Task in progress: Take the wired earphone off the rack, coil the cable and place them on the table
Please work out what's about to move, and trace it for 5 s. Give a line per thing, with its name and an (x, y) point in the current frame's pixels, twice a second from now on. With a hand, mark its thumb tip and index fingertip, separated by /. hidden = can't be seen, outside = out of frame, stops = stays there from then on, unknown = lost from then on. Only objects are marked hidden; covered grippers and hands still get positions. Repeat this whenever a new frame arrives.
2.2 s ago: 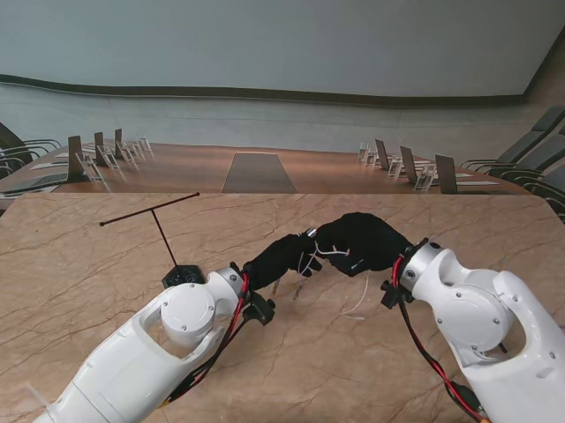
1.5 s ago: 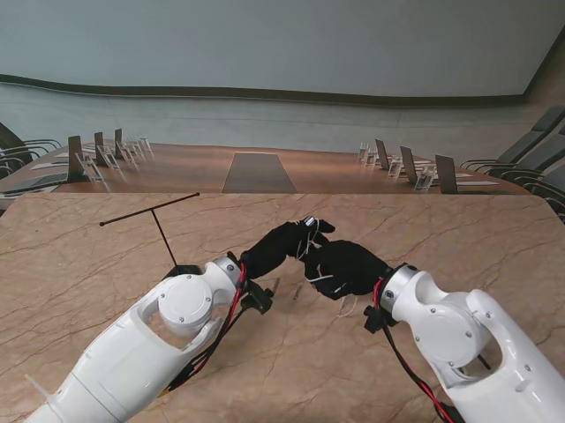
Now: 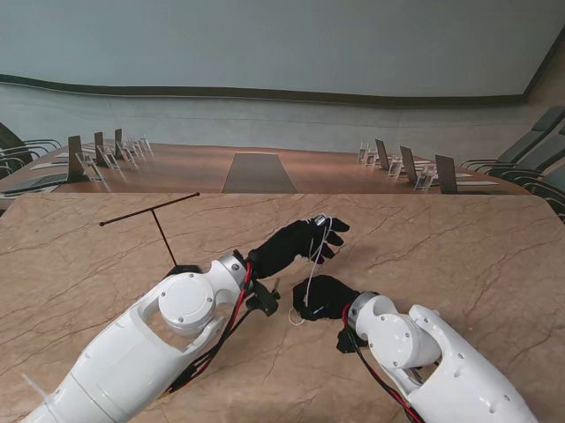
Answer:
white wired earphone: (314, 264) (322, 255) (329, 252) (330, 256) (328, 256) (325, 253) (322, 253) (317, 254) (312, 249) (308, 248) (308, 246)
left hand: (322, 218)/(348, 227) (328, 220)/(356, 231) (333, 227)/(362, 239) (331, 234)/(357, 253) (329, 240)/(353, 262) (327, 244)/(352, 259) (323, 244)/(345, 259) (316, 238)/(335, 252) (312, 228)/(329, 240) (307, 221)/(328, 231) (307, 218)/(330, 229)
right hand: (299, 311)/(295, 302) (303, 303)/(299, 292) (315, 285)/(312, 274) (333, 260)/(329, 249) (337, 233)/(331, 224) (337, 224)/(331, 215) (335, 226)/(329, 218) (330, 241)/(324, 232) (323, 258)/(315, 249) (320, 280)/(314, 270) (315, 292)/(310, 283)

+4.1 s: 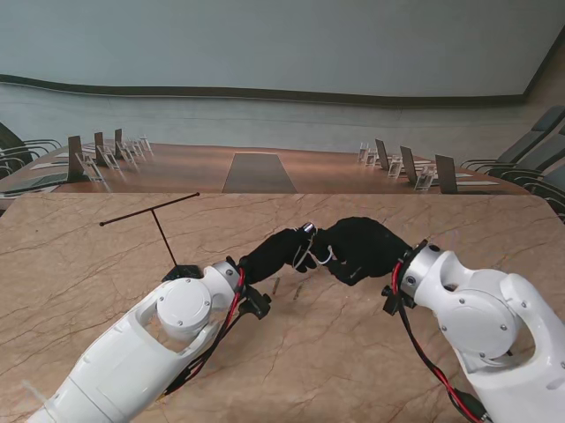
white wired earphone: (311, 248) (307, 248) (308, 246) (310, 245) (310, 248) (311, 246) (312, 241) (311, 232) (306, 224) (304, 226) (309, 237)
left hand: (311, 226)/(328, 236) (305, 219)/(328, 230) (308, 217)/(331, 228) (310, 215)/(334, 227) (311, 214)/(336, 226) (311, 215)/(338, 226) (310, 212)/(337, 222) (305, 206)/(334, 214) (299, 201)/(329, 208) (297, 203)/(326, 210) (302, 214)/(330, 220)
right hand: (322, 262)/(313, 252) (319, 286)/(314, 276) (314, 295)/(309, 285) (310, 301)/(304, 292) (300, 310)/(295, 301) (292, 313)/(287, 292) (300, 315)/(297, 282) (310, 319)/(307, 279) (324, 318)/(319, 276) (340, 303)/(334, 260) (340, 279)/(331, 240)

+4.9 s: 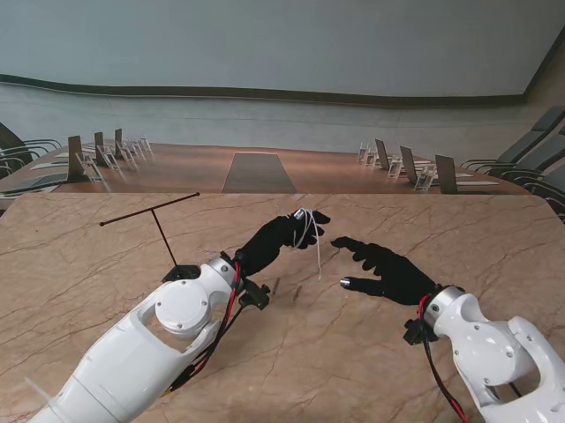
left hand: (301, 212)/(329, 219) (307, 218)/(333, 224) (310, 220)/(336, 225) (310, 219)/(337, 223) (309, 218)/(336, 221) (308, 220)/(331, 218) (307, 225)/(330, 224) (307, 230)/(331, 231) (307, 226)/(330, 226) (308, 224)/(329, 228) (310, 228)/(327, 233)
right hand: (342, 282)/(333, 242) (333, 269)/(326, 230) (324, 260)/(321, 221) (314, 258)/(318, 220) (305, 258)/(313, 223) (299, 259)/(309, 226) (300, 261)/(305, 232) (303, 264)/(302, 238) (300, 263)/(301, 236) (293, 265)/(298, 237) (297, 264)/(300, 237)

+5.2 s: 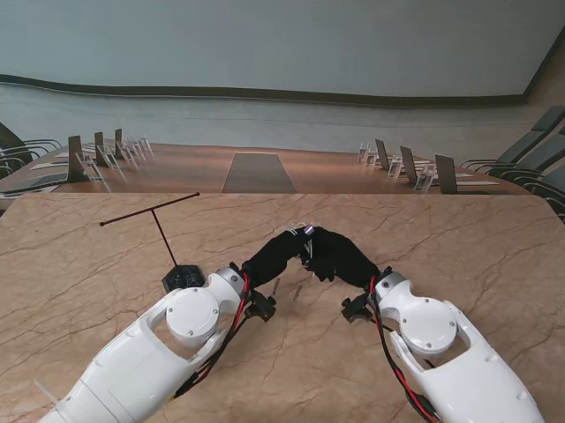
white wired earphone: (304, 243) (302, 242) (297, 244) (301, 240) (302, 237) (303, 234) (309, 236) stops
left hand: (311, 229)/(325, 234) (310, 231)/(323, 237) (304, 232)/(319, 239) (306, 227)/(321, 233) (308, 225)/(327, 227) (309, 222)/(329, 223) (310, 224)/(324, 229) (310, 226)/(323, 232) (311, 227)/(322, 234) (310, 224)/(325, 228) (309, 224)/(327, 227)
right hand: (303, 262)/(302, 236) (305, 259)/(303, 235) (300, 261)/(297, 238) (304, 256)/(301, 231) (291, 259)/(299, 237) (293, 256)/(301, 236) (309, 252)/(310, 227) (311, 251)/(312, 227) (311, 250)/(313, 229) (310, 254)/(313, 233) (311, 255)/(315, 236)

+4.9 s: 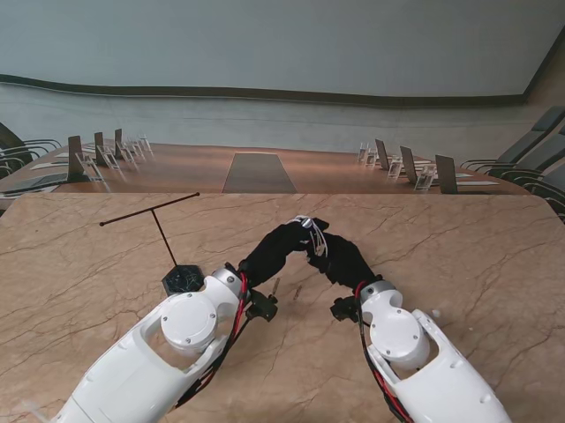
white wired earphone: (312, 235) (319, 240) (326, 245) (318, 249) (321, 263) (324, 277) (323, 287) (317, 292) (313, 293) (307, 296) (306, 294)
left hand: (309, 222)/(328, 225) (311, 231)/(323, 238) (311, 242)/(322, 251) (308, 247)/(316, 262) (300, 250)/(307, 260) (293, 254)/(298, 257) (287, 257)/(292, 256) (291, 260)/(297, 258) (294, 260)/(301, 256) (301, 264)/(309, 255) (314, 279)/(321, 268)
right hand: (309, 256)/(313, 236) (321, 249)/(325, 235) (329, 245)/(332, 233) (324, 247)/(323, 235) (327, 256)/(324, 245) (329, 266)/(326, 255) (331, 276)/(327, 266) (327, 281)/(322, 272) (324, 281)/(318, 272) (321, 282)/(315, 273) (319, 277)/(310, 269)

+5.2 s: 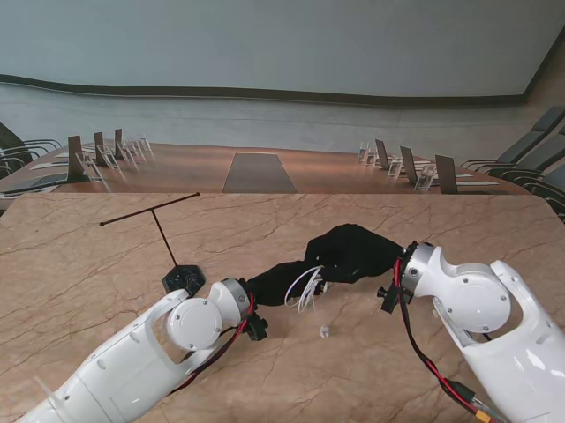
white wired earphone: (306, 292) (306, 291) (311, 291) (311, 291) (311, 290) (307, 290) (307, 292) (310, 292) (314, 290) (316, 289) (317, 288)
left hand: (320, 286)/(326, 275) (321, 292)/(333, 282) (322, 299)/(334, 290) (323, 301)/(334, 290) (328, 301)/(338, 289) (328, 296)/(337, 287) (325, 295)/(331, 286) (323, 292)/(327, 279) (322, 290)/(326, 279) (317, 288)/(322, 278) (308, 286)/(314, 275)
right hand: (318, 274)/(308, 266) (321, 275)/(312, 267) (323, 274)/(314, 266) (324, 272)/(315, 265) (321, 275)/(311, 267) (320, 278)/(310, 269) (320, 280)/(310, 272) (322, 280)/(313, 271) (324, 277)/(314, 270) (327, 274)/(317, 268) (330, 271)/(320, 265)

